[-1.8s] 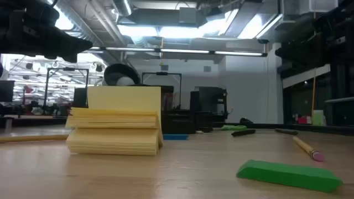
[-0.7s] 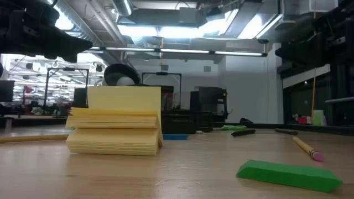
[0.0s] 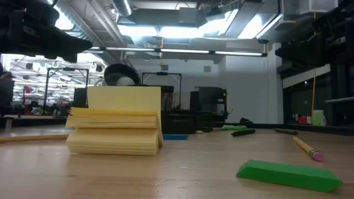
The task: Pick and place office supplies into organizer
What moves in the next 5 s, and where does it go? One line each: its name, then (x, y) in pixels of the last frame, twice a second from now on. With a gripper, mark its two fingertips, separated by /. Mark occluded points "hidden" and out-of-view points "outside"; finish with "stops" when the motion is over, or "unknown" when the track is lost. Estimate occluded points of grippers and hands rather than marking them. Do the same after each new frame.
robot's left gripper: (91, 46)/(91, 46) (91, 46)/(91, 46) (91, 46)/(91, 46) (93, 37)/(93, 36) (91, 21)/(91, 21) (94, 37)/(94, 37) (97, 44)/(97, 44) (99, 44)/(99, 44) (110, 17)/(110, 17) (111, 10)/(111, 10) (115, 23)/(115, 23)
robot's right gripper: (278, 52)/(276, 53) (278, 52)/(276, 53) (278, 52)/(276, 53) (278, 48)/(276, 50) (279, 37)/(276, 40) (280, 42)/(277, 45) (280, 50)/(277, 52) (275, 53)/(275, 53) (271, 28)/(271, 28) (263, 19)/(262, 19) (253, 39)/(253, 39)

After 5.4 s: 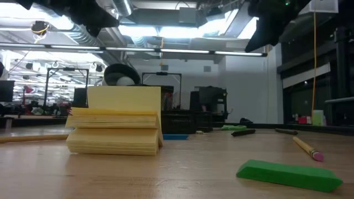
robot's right gripper: (246, 52)/(246, 52) (238, 64)/(239, 65) (231, 83)/(233, 83) (240, 109)/(243, 108) (241, 121)/(244, 120) (242, 130)/(245, 128) (240, 130)/(243, 129) (239, 130)/(240, 130) (240, 130)/(240, 130) (237, 131)/(242, 129) (237, 131)/(242, 130)

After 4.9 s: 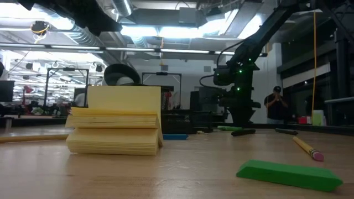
green-handled scissors: (231, 128) (230, 128) (231, 128) (231, 128) (222, 104) (212, 79) (203, 55) (191, 32) (182, 22) stops
robot's left gripper: (122, 29)/(122, 29) (122, 29)/(122, 29) (122, 29)/(122, 29) (122, 29)/(122, 29) (122, 29)/(122, 29) (125, 22)/(125, 22) (130, 9)/(130, 9) (146, 5)/(146, 4) outside outside outside
robot's right gripper: (237, 131)/(242, 130) (235, 130)/(241, 130) (238, 130)/(242, 130) (240, 130)/(241, 130) (231, 113)/(232, 113) (219, 79)/(220, 79) (207, 39)/(208, 38) (196, 15)/(196, 14) (186, 1)/(187, 0) outside outside

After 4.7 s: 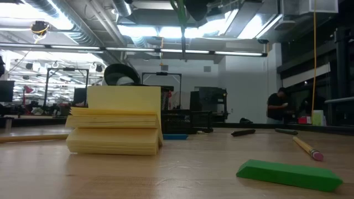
green-handled scissors: (181, 23) (181, 22) (181, 22) (180, 21) (177, 20) (166, 20) (153, 20) (144, 24) (148, 46) (152, 66) (156, 79)
robot's left gripper: outside outside outside outside outside outside outside outside (136, 12)/(137, 11) (148, 45)/(149, 44) (150, 55)/(152, 53)
robot's right gripper: outside outside outside outside outside outside outside (222, 13)/(222, 13) (229, 30)/(229, 30) stops

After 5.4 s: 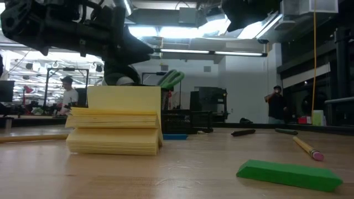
yellow pencil: (59, 137) (59, 137) (59, 137) (59, 137) (59, 137) (59, 137) (59, 137) (59, 137) (60, 126) (79, 89) (119, 46)
robot's left gripper: (150, 57)/(153, 52) (145, 23)/(147, 16) (127, 20)/(128, 14) (116, 36)/(114, 30) (106, 92)/(107, 90) (101, 117)/(105, 117) (97, 137)/(99, 139) (93, 140)/(94, 141) (90, 139)/(90, 139) (105, 84)/(105, 84) (137, 28)/(137, 27)
robot's right gripper: (229, 30)/(229, 30) (224, 32)/(224, 32) (215, 26)/(215, 26) (216, 38)/(216, 38) (202, 43)/(202, 43) (203, 44)/(203, 44) stops

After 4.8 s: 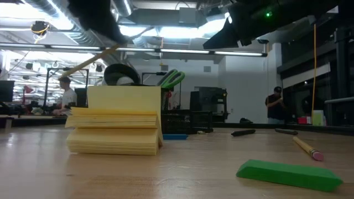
yellow pencil: (106, 53) (139, 36) (149, 44) (152, 63) (159, 78) (157, 90) stops
robot's left gripper: (125, 44)/(125, 43) (149, 20)/(150, 19) (154, 30)/(155, 30) (155, 48)/(155, 48) (163, 66)/(164, 65) (163, 67)/(165, 66) (162, 58)/(165, 56) (142, 39)/(144, 37) (127, 39)/(128, 38) (95, 71)/(94, 70) (67, 95)/(66, 96)

